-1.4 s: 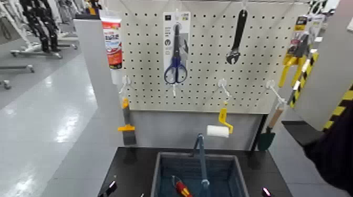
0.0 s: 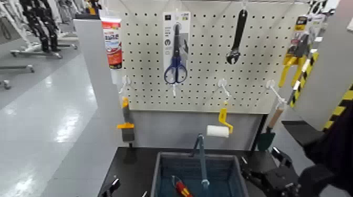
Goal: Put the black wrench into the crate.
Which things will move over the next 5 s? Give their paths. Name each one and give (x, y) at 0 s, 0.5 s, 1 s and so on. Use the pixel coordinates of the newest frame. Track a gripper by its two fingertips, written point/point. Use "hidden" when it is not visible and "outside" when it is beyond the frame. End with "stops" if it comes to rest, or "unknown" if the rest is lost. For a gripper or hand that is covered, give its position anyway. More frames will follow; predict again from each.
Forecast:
black adjustable wrench: (238, 37) (238, 37) (238, 37) (238, 37) (238, 37) (238, 37) (236, 38) (236, 38) (238, 34) (242, 25) (244, 21)
robot's left gripper: (119, 183)/(147, 196) (121, 182)/(149, 194) (122, 180)/(150, 193) (123, 179)/(150, 192) stops
robot's right gripper: (242, 162)/(274, 152) (240, 129)/(271, 116) (238, 98)/(266, 84) (232, 74)/(258, 58) (226, 58)/(247, 43) (222, 49)/(235, 41) (226, 42)/(228, 41) (227, 41)/(229, 39) (230, 36)/(231, 35) (235, 27)/(235, 27) (237, 17)/(238, 17)

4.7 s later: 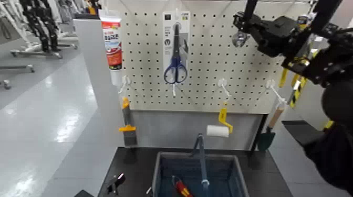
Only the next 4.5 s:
black adjustable wrench: (245, 19) (242, 34) (236, 95) (228, 141) (224, 161) (212, 172) (200, 184) (196, 188) stops
robot's right gripper: (238, 19)/(238, 19) (234, 32)/(234, 31) (229, 96)/(230, 96) (222, 141)/(223, 141) (220, 162)/(221, 161) (214, 170)/(225, 165) (214, 170)/(233, 162) (223, 165)/(246, 157) (243, 182)/(276, 177) outside

